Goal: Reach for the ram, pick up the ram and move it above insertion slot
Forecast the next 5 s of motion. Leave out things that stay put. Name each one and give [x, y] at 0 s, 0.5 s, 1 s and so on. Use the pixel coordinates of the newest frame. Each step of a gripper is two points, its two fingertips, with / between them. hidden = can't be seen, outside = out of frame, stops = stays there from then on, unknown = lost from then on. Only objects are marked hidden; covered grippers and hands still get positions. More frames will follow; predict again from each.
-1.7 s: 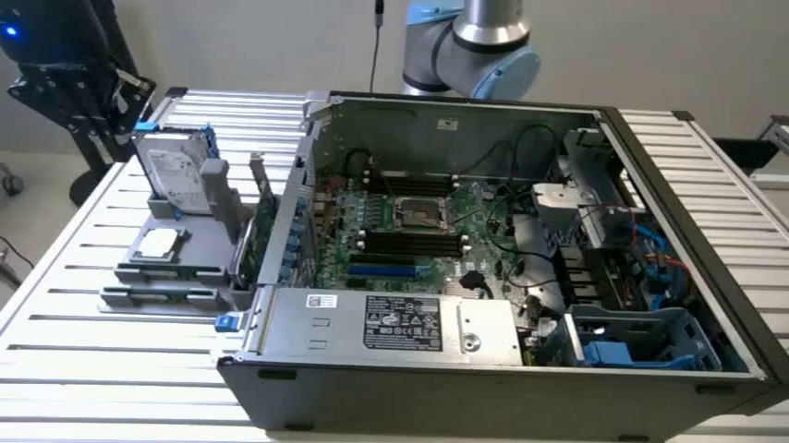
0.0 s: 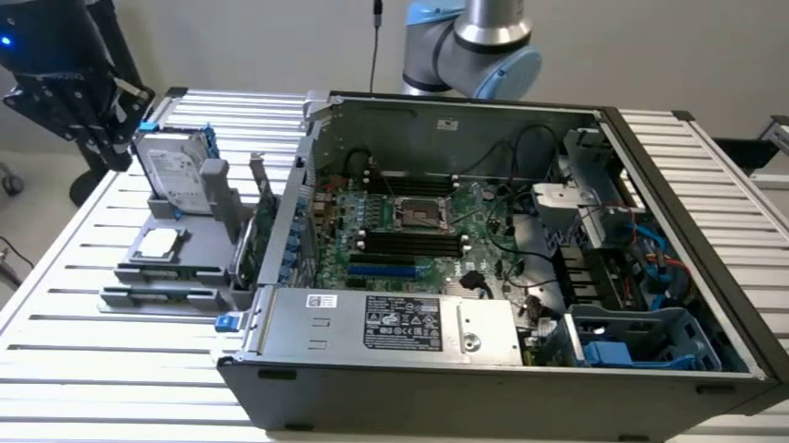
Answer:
gripper: [123, 165]/[123, 165] [130, 174]/[130, 174] [126, 191]/[126, 191] [128, 194]/[128, 194] [129, 196]/[128, 196] [129, 198]/[129, 198] stops

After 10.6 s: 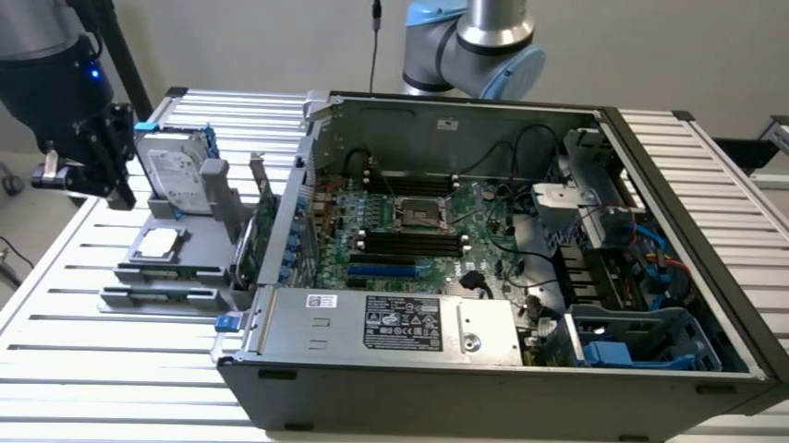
gripper: [125, 206]/[125, 206] [129, 200]/[120, 213] [130, 200]/[114, 225] [131, 210]/[115, 236] [134, 219]/[118, 246] [136, 227]/[121, 254] [140, 234]/[125, 261] [144, 239]/[130, 266] [148, 245]/[134, 271] [152, 250]/[139, 276] [156, 255]/[142, 281]

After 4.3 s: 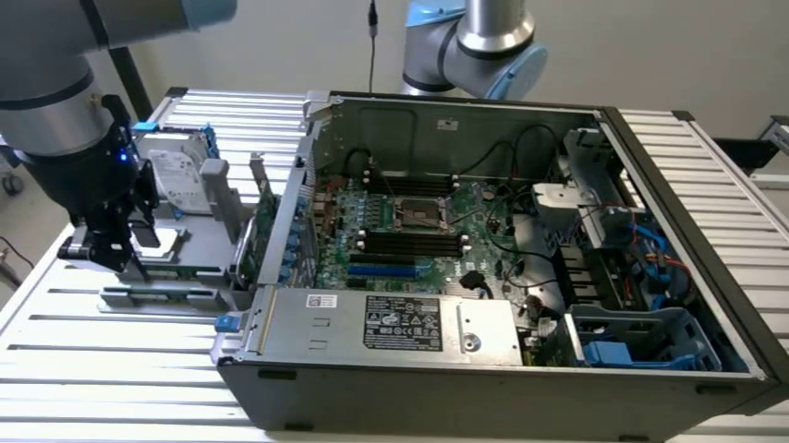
gripper: [150, 248]/[137, 274] [154, 253]/[141, 279] [158, 258]/[145, 284] [161, 263]/[148, 289] [164, 268]/[151, 294] [166, 273]/[154, 299] [169, 277]/[157, 304] [172, 282]/[161, 308] stops

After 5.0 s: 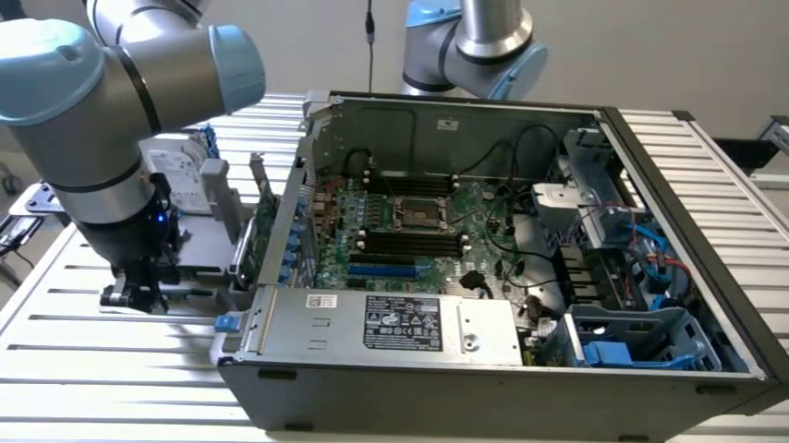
green RAM stick: [162, 293] [162, 293] [161, 292] [161, 292] [160, 291] [156, 285] [151, 278] [145, 271] [140, 259] [135, 247] [129, 234]
gripper: [170, 285]/[159, 311] [171, 285]/[160, 311] [170, 291]/[163, 306] [167, 297]/[166, 300] [167, 296]/[166, 299] [165, 292]/[163, 295] [159, 284]/[158, 286] [153, 273]/[152, 276] [148, 263]/[147, 266] [143, 251]/[142, 254] [137, 237]/[136, 239]

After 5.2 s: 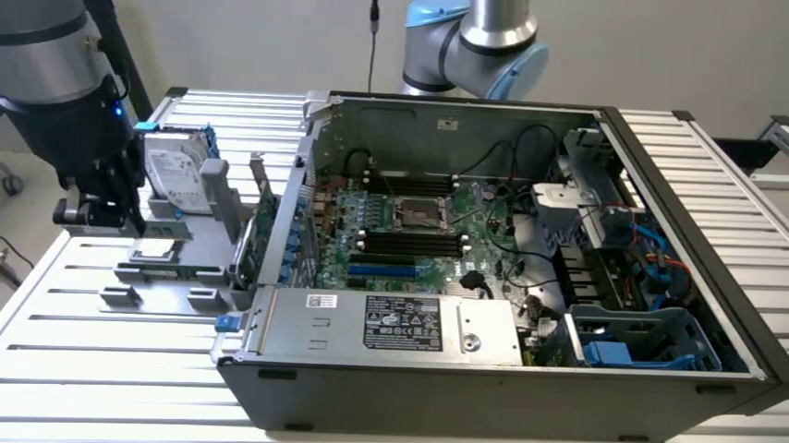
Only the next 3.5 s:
green RAM stick: [127, 229] [123, 213] [122, 198] [123, 183] [125, 172] [128, 160] [130, 148] [132, 137]
gripper: [135, 231]/[134, 233] [132, 215]/[130, 218] [132, 200]/[131, 203] [135, 186]/[133, 188] [140, 172]/[138, 174] [143, 157]/[142, 160] [143, 143]/[142, 145] [145, 139]/[143, 141]

